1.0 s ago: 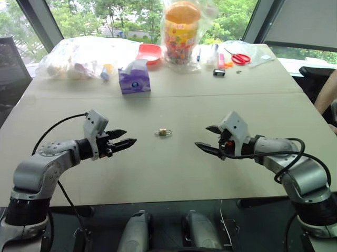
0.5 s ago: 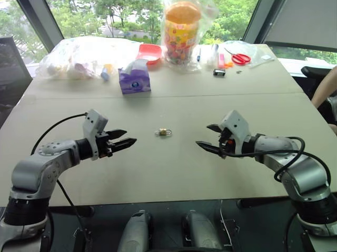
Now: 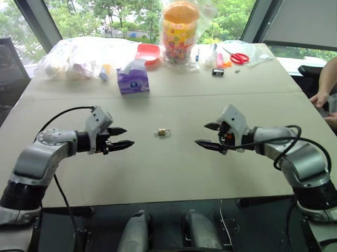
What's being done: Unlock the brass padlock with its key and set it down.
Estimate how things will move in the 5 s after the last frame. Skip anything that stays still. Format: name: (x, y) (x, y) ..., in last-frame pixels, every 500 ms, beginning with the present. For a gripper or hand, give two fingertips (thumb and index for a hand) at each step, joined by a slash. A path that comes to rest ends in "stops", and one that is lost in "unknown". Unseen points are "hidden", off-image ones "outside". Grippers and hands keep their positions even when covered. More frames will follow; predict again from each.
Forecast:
brass padlock: (164, 132) (165, 131) (160, 131) (163, 131) (168, 131) (172, 134) (173, 134) (171, 127) (167, 108) stops
small silver key: (156, 133) (157, 132) (153, 133) (155, 132) (161, 131) (165, 134) (165, 134) (163, 127) (158, 108) stops
left gripper: (127, 131)/(135, 142) (153, 123)/(157, 134) (135, 131)/(138, 144) (127, 138)/(133, 151) (134, 130)/(141, 142) (136, 127)/(142, 138) (136, 128)/(143, 138) (141, 123)/(147, 133) (153, 111)/(158, 117) (159, 107)/(162, 112) (159, 107)/(162, 110)
right gripper: (204, 126)/(194, 141) (185, 129)/(176, 145) (166, 122)/(160, 138) (157, 126)/(155, 140) (164, 128)/(163, 135) (171, 128)/(165, 140) (171, 130)/(167, 138) (168, 124)/(166, 130) (163, 105)/(161, 111) (165, 104)/(164, 111) (166, 105)/(164, 111)
human hand on the left: (309, 100)/(317, 107) (309, 94)/(314, 100) (302, 93)/(309, 100) (307, 98)/(312, 103) (305, 97)/(310, 103) outside outside outside outside outside outside
human hand on the right: (331, 114)/(323, 119) (324, 114)/(329, 121) (330, 106)/(317, 111) (328, 110)/(322, 118) (328, 116)/(324, 122) (321, 113)/(319, 118) (322, 114)/(319, 119) (323, 114)/(320, 118) (323, 110)/(321, 116) (323, 103)/(316, 110) (322, 101)/(311, 103)

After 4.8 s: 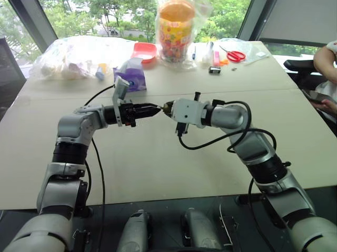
brass padlock: (170, 108) (170, 110) (171, 111) (171, 110) (171, 108) (169, 108) (167, 107) (165, 108) (165, 110) (170, 111) (176, 123)
small silver key: (160, 108) (161, 109) (162, 110) (163, 109) (163, 108) hidden hidden hidden hidden (163, 104) (171, 118)
left gripper: (158, 106)/(161, 110) (160, 107)/(162, 111) (161, 108)/(163, 112) (162, 107)/(164, 111) (165, 106)/(167, 110) (166, 106)/(168, 109) (164, 105)/(165, 108) (162, 106)/(164, 108) (163, 107)/(165, 110) (168, 109)/(170, 111) (175, 119)/(177, 122)
right gripper: (165, 104)/(163, 111) (166, 105)/(164, 112) (167, 107)/(165, 114) (167, 106)/(165, 112) (167, 104)/(166, 112) (168, 101)/(165, 117) (180, 91)/(168, 111) (187, 87)/(170, 107) (189, 93)/(173, 114) (201, 111)/(189, 131) (202, 120)/(191, 143)
human hand on the left: outside outside outside outside (335, 93)/(333, 98) (335, 93)/(334, 100) (334, 95)/(330, 104) (333, 97)/(328, 107) outside outside outside
human hand on the right: (322, 100)/(311, 102) (322, 103)/(313, 104) (323, 106)/(315, 106) outside outside outside outside (321, 103)/(312, 102) (316, 95)/(307, 94) stops

